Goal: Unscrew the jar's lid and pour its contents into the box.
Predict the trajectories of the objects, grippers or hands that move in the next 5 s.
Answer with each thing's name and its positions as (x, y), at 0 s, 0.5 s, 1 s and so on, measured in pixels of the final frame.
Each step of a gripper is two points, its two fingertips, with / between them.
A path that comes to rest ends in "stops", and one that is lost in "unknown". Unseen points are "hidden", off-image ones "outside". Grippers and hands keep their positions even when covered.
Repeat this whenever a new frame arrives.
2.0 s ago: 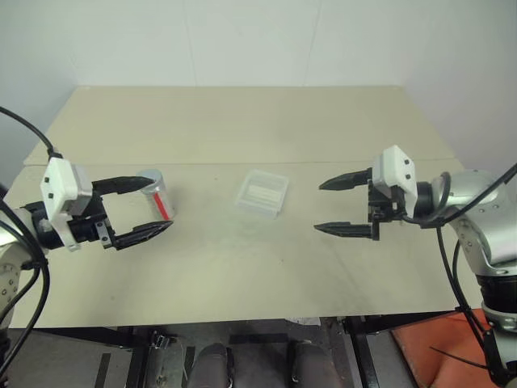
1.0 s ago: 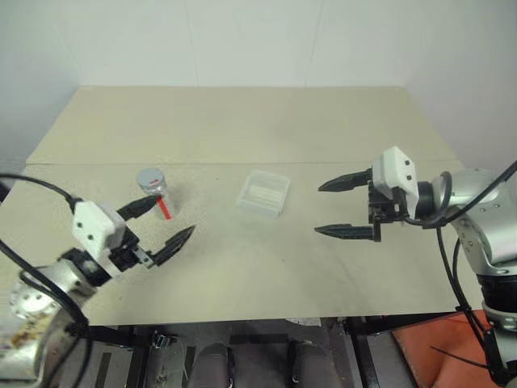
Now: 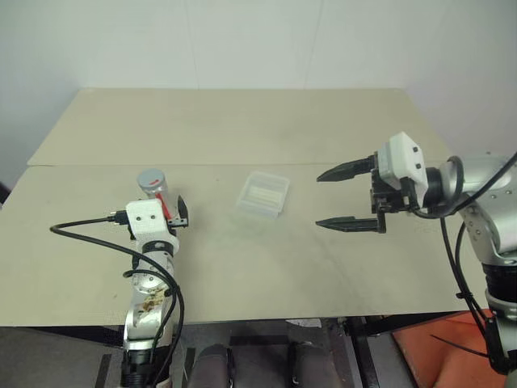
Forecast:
silver jar with red stripe: (158, 197) (158, 197) (162, 196) (168, 195) (178, 193) (186, 195) (217, 188) (230, 195) (230, 200) (227, 220) (212, 204)
grey lid with red arrow: (150, 179) (150, 179) (155, 178) (162, 175) (171, 173) (180, 171) (212, 164) (227, 171) (226, 177) (222, 198) (205, 181)
left gripper: (137, 198)/(179, 195) (137, 194)/(176, 188) (143, 184)/(182, 179) (151, 183)/(176, 179) (161, 179)/(187, 178) (191, 176)/(207, 193) (226, 174)/(237, 192) (240, 182)/(248, 201) (239, 188)/(248, 208) (238, 208)/(245, 231) (225, 191)/(231, 212)
right gripper: (316, 179)/(315, 222) (317, 179)/(315, 222) (318, 179)/(317, 222) (317, 178)/(316, 221) (307, 184)/(306, 230) (279, 147)/(264, 186) (236, 144)/(219, 181) (224, 153)/(208, 185) (217, 164)/(209, 192) (209, 182)/(216, 221) (223, 164)/(227, 209)

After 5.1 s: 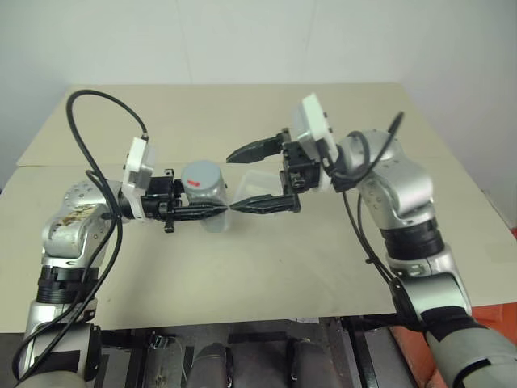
silver jar with red stripe: (208, 200) (212, 196) (211, 199) (203, 199) (198, 200) (200, 197) (212, 197) (210, 198) (209, 198) (209, 199) (214, 197)
left gripper: (222, 188)/(229, 208) (224, 183)/(232, 202) (223, 186)/(231, 205) (216, 186)/(223, 206) (211, 188)/(219, 207) (213, 185)/(221, 204) (224, 186)/(231, 205) (222, 186)/(229, 206) (220, 187)/(227, 207) (220, 187)/(228, 208) (226, 186)/(233, 206)
right gripper: (225, 161)/(229, 207) (207, 150)/(186, 191) (199, 146)/(178, 184) (221, 144)/(200, 180) (257, 138)/(235, 168) (248, 143)/(228, 177) (207, 147)/(187, 184) (224, 145)/(204, 180) (241, 142)/(221, 175) (250, 145)/(231, 178) (221, 150)/(203, 187)

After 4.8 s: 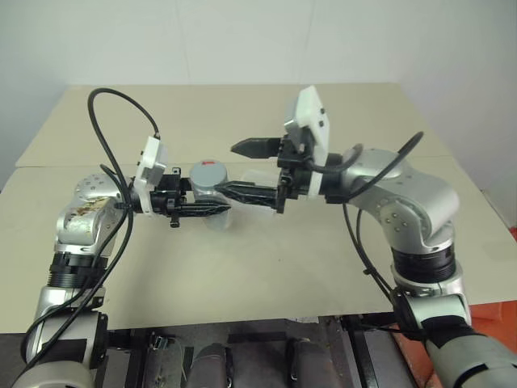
silver jar with red stripe: (213, 198) (215, 196) (212, 197) (208, 197) (209, 197) (212, 196) (212, 197) (212, 198) (212, 217) (205, 192) (209, 175)
grey lid with red arrow: (208, 175) (212, 173) (208, 174) (204, 175) (205, 175) (209, 174) (209, 175) (209, 175) (213, 148) (283, 166) (310, 200)
left gripper: (225, 187)/(232, 207) (227, 185)/(234, 205) (224, 186)/(231, 206) (220, 185)/(228, 205) (221, 186)/(228, 206) (225, 186)/(232, 206) (225, 186)/(232, 206) (224, 188)/(231, 208) (224, 207)/(230, 227) (216, 183)/(224, 201) (216, 164)/(229, 182)
right gripper: (230, 149)/(213, 187) (208, 151)/(188, 187) (213, 154)/(194, 189) (236, 147)/(216, 181) (242, 156)/(226, 192) (216, 150)/(198, 188) (208, 154)/(190, 190) (204, 158)/(191, 186) (208, 128)/(194, 156) (284, 150)/(266, 165) (316, 184)/(294, 195)

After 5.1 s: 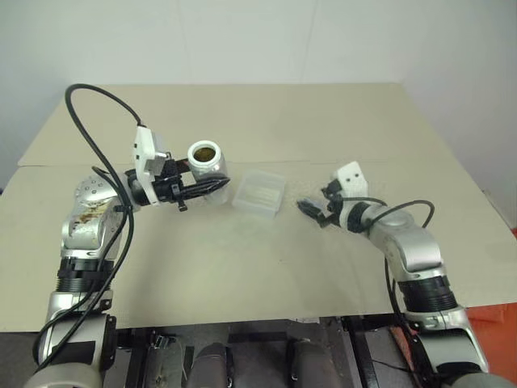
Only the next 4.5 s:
silver jar with red stripe: (210, 172) (230, 111) (238, 106) (218, 123) (198, 139) (195, 160) (196, 175) (197, 180) stops
left gripper: (217, 162)/(230, 179) (234, 104)/(244, 98) (242, 102)/(256, 97) (214, 117)/(233, 117) (186, 133)/(211, 136) (182, 154)/(209, 161) (181, 172)/(210, 180) (171, 186)/(199, 202) (157, 185)/(180, 217) (156, 187)/(175, 225)
right gripper: (319, 191)/(296, 202) (306, 176)/(292, 199) (303, 171)/(291, 199) (304, 170)/(292, 199) (305, 168)/(293, 198) (307, 168)/(295, 198) (309, 167)/(296, 197) (310, 169)/(296, 198) (311, 174)/(298, 204) (313, 177)/(300, 208)

